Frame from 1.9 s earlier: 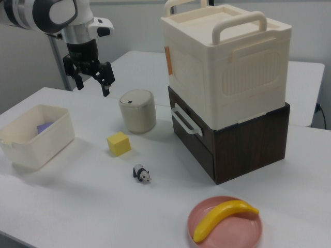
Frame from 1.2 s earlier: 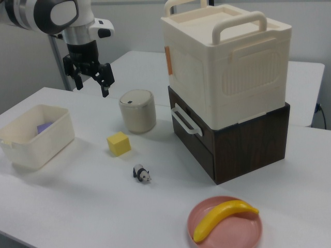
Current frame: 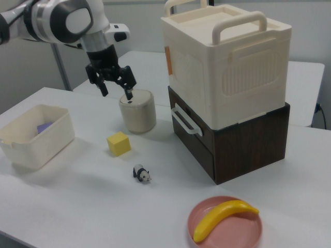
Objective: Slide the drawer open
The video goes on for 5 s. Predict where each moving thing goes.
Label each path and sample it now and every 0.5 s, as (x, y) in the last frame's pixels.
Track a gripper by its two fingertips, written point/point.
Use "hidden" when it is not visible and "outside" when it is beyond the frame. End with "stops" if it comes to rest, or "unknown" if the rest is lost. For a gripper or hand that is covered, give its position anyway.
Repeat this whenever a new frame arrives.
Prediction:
gripper: (131, 99)/(108, 96) (150, 104)/(126, 106) (164, 112)/(141, 116) (174, 111)/(151, 117) (183, 112)/(159, 122) (183, 116)/(161, 127) (184, 119)/(161, 130) (184, 120)/(163, 131) (184, 124)/(167, 133) (185, 124)/(170, 132) (184, 123)/(170, 130)

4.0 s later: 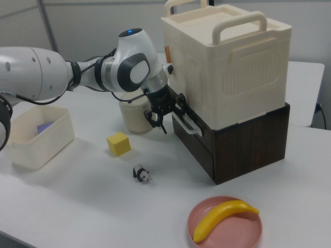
wooden drawer with white handle: (212, 116) (212, 116) (212, 116) (212, 116) (212, 116) (212, 116) (211, 116) (211, 116) (210, 117) (210, 117) (204, 119)
gripper: (184, 124)/(167, 133) (185, 124)/(170, 132) (184, 123)/(170, 130) (184, 122)/(170, 129) (185, 119)/(171, 126) (183, 120)/(173, 124) (181, 121)/(177, 122) (180, 121)/(177, 122) (180, 121)/(177, 122) (179, 121)/(176, 123) (173, 123)/(170, 124)

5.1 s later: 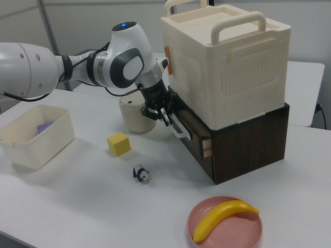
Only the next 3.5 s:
wooden drawer with white handle: (203, 119) (196, 122) (189, 125) (186, 127) stops
gripper: (172, 123)/(169, 125) (161, 127)/(159, 128) (156, 129)/(153, 130) (151, 130)/(149, 131) (151, 130)/(148, 131) (146, 123)/(141, 125) (130, 107)/(108, 108) (125, 102)/(103, 96)

